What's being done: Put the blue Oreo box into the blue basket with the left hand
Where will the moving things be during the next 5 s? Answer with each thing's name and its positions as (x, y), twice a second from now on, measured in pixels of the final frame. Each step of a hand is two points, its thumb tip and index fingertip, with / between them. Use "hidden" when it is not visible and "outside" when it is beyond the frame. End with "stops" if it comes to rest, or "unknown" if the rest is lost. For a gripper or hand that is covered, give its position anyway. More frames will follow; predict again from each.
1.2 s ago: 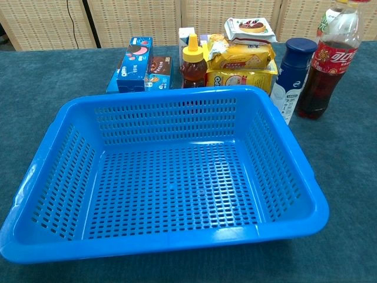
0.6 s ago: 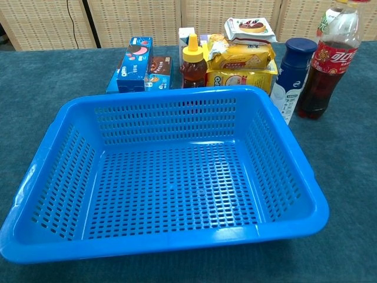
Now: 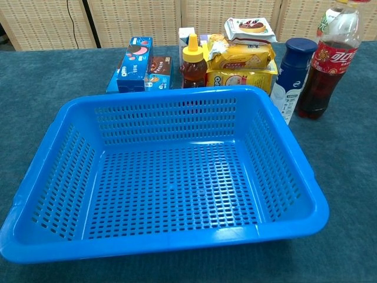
blue Oreo box: (135, 65) (135, 65) (135, 65) (140, 65) (144, 64) (140, 45) (142, 54) (150, 101) (160, 144) (166, 160) (169, 169)
left robot hand: outside (34, 69)/(78, 0) (89, 80)/(141, 32) (119, 82)/(166, 44) (131, 75)/(165, 55) (124, 53)/(155, 39) (107, 63)/(156, 45) (98, 110)/(161, 100) (115, 151)/(171, 153) (126, 158)/(193, 136) (50, 110)/(107, 56)

